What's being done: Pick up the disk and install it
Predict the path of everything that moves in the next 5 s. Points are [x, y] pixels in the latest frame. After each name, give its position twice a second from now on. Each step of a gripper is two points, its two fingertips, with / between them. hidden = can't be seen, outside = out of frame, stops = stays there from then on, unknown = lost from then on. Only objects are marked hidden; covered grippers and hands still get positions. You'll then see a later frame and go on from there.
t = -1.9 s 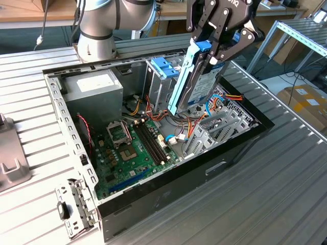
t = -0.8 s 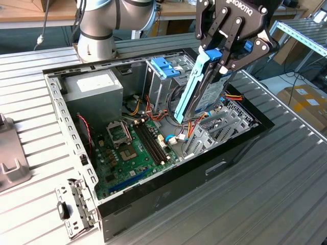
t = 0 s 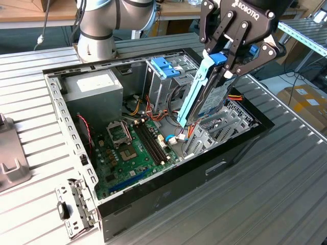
hard disk in blue caddy: [216, 87] [219, 90] [221, 92] [224, 96] [227, 99] [229, 99] [230, 100] stops
gripper: [208, 74]/[218, 84] [210, 76]/[221, 87] [212, 79]/[224, 89] [216, 82]/[227, 93] [219, 85]/[230, 96] [220, 86]/[232, 97] [222, 86]/[233, 97] stops

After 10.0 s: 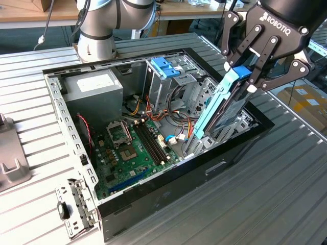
hard disk in blue caddy: [237, 100] [238, 99] [239, 99] [240, 98] [241, 98] [243, 97] [245, 97] [246, 96] [248, 95] [250, 95] [251, 95]
gripper: [228, 86]/[240, 97] [229, 85]/[241, 96] [230, 85]/[242, 96] [232, 84]/[243, 95] [233, 84]/[245, 95] [235, 83]/[246, 94] [236, 83]/[248, 93] [238, 82]/[250, 93] [240, 82]/[251, 92] [242, 81]/[254, 91] [243, 81]/[254, 91]

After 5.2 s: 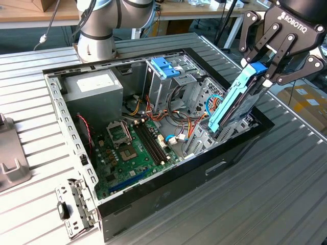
hard disk in blue caddy: [251, 95] [251, 95] [252, 95] [254, 94] [256, 94] [258, 93] [259, 92] [265, 90] [275, 86] stops
gripper: [243, 81]/[254, 91] [244, 81]/[254, 91] [245, 80]/[256, 91] [247, 80]/[257, 90] [249, 79]/[259, 89] [250, 79]/[261, 89] [253, 78]/[263, 88] [255, 77]/[265, 87] [269, 72]/[279, 82] stops

